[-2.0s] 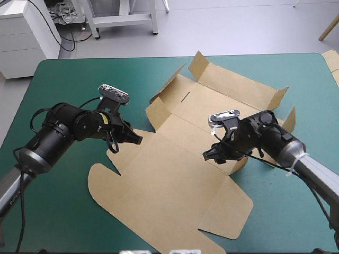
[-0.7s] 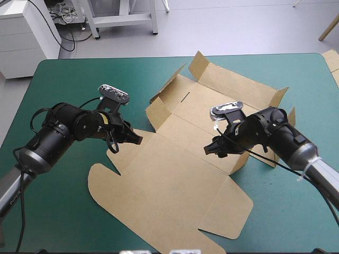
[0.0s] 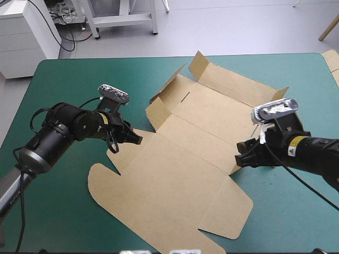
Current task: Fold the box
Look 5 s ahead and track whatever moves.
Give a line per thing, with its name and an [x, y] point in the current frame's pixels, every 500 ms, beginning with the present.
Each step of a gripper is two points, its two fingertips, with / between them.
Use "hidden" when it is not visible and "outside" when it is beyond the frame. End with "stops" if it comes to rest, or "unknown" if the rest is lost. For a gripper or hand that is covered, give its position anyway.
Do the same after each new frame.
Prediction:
brown cardboard box: [190, 153] [190, 153] [190, 153] [190, 153] [190, 154] [190, 154] [190, 154] [191, 156] [196, 158] [202, 157] [204, 155]
right gripper: [239, 148]/[245, 147] [261, 151]/[271, 148] [253, 152]/[265, 153] [243, 153]/[258, 159] [238, 155]/[252, 162] [238, 156]/[248, 161] [239, 158]/[243, 161] [241, 159]/[243, 160] [243, 153]/[246, 153] [238, 139]/[241, 139] [225, 123]/[227, 121]

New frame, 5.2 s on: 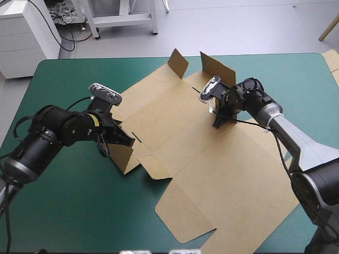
brown cardboard box: [206, 155] [202, 154] [193, 154] [181, 162] [179, 169] stops
left gripper: [115, 128]/[121, 134] [100, 132]/[106, 139] [93, 136]/[99, 143] [91, 136]/[98, 143] [91, 136]/[97, 143] [91, 136]/[97, 143] [90, 136]/[97, 143] [93, 134]/[99, 141] [102, 132]/[108, 138] [80, 123]/[80, 128] [31, 123]/[29, 130]
right gripper: [218, 115]/[220, 113] [210, 108]/[211, 105] [196, 108]/[197, 105] [179, 114]/[179, 111] [176, 120]/[176, 116] [201, 114]/[208, 108] [226, 107]/[240, 99] [257, 106]/[270, 102] [280, 123]/[287, 122] [280, 142]/[285, 140] [280, 143]/[285, 142]

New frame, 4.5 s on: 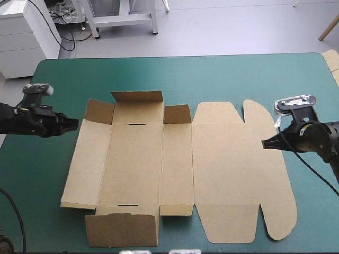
brown cardboard box: [179, 169] [179, 169] [179, 169] [179, 169] [179, 169] [179, 169] [179, 169] [177, 166] [176, 157] [184, 151] [186, 158]
left gripper: [78, 122]/[77, 128] [27, 123]/[25, 131] [32, 127]/[17, 139] [43, 135]/[24, 149] [70, 154]/[58, 165] [92, 166]/[83, 174] [100, 173]/[94, 178] [93, 172]/[91, 174] [95, 145]/[93, 148] [114, 120]/[112, 122] [129, 117]/[128, 119]
right gripper: [280, 143]/[285, 142] [280, 143]/[285, 142] [279, 141]/[285, 140] [279, 140]/[284, 139] [279, 139]/[284, 138] [279, 139]/[284, 138] [279, 139]/[284, 138] [279, 139]/[284, 138] [285, 141]/[291, 140] [294, 144]/[299, 142] [294, 142]/[300, 141]

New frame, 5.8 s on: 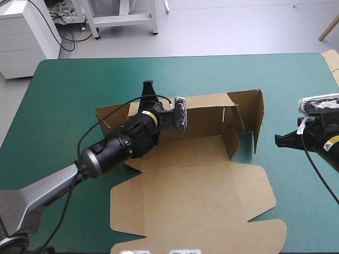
brown cardboard box: [190, 170] [185, 176] stops
right gripper: [295, 141]/[301, 140] [295, 138]/[302, 136] [294, 114]/[303, 109] [280, 76]/[295, 75] [255, 70]/[280, 69] [239, 86]/[270, 85] [239, 102]/[260, 103] [245, 119]/[252, 119] [240, 132]/[244, 133] [236, 144]/[239, 146] [232, 153]/[234, 155]

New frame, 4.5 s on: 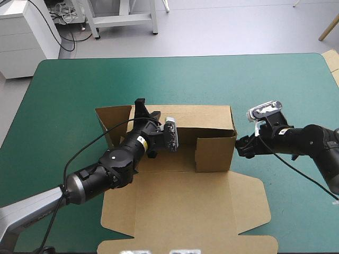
brown cardboard box: [183, 177] [184, 177] [183, 177] [182, 177] [181, 176] [195, 175] [198, 175] [198, 174] [199, 174] [201, 173] [202, 172]
left gripper: [157, 116]/[156, 121] [157, 116]/[156, 121] [157, 116]/[156, 121] [157, 116]/[156, 122] [156, 113]/[157, 127] [167, 115]/[172, 145] [153, 109]/[163, 137] [129, 104]/[142, 126] [89, 113]/[96, 127] [72, 121]/[76, 128] [70, 118]/[74, 125]
right gripper: [236, 144]/[239, 146] [232, 153]/[234, 155] [223, 150]/[226, 150] [217, 147]/[221, 144] [220, 148]/[226, 137] [230, 144]/[235, 139] [231, 143]/[237, 139] [232, 142]/[237, 139] [232, 139]/[238, 136] [234, 136]/[240, 133] [235, 130]/[240, 128]

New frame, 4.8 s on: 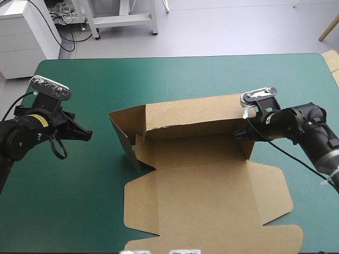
brown cardboard box: [202, 173] [202, 169] [202, 165] [202, 161] [202, 158] [202, 158] [203, 158] [205, 157] [216, 147] [226, 137] [229, 132]
left gripper: [70, 119]/[74, 126] [70, 118]/[74, 124] [70, 117]/[74, 124] [70, 117]/[74, 124] [70, 118]/[74, 124] [70, 118]/[74, 125] [70, 119]/[74, 125] [71, 119]/[75, 125] [76, 119]/[79, 125] [82, 119]/[83, 125] [89, 120]/[89, 124]
right gripper: [237, 135]/[242, 133] [234, 123]/[238, 121] [235, 112]/[240, 111] [237, 102]/[242, 101] [236, 96]/[242, 95] [227, 107]/[233, 105] [224, 113]/[233, 110] [232, 109]/[236, 108] [251, 99]/[256, 97] [270, 89]/[276, 87] [278, 84]/[283, 82]

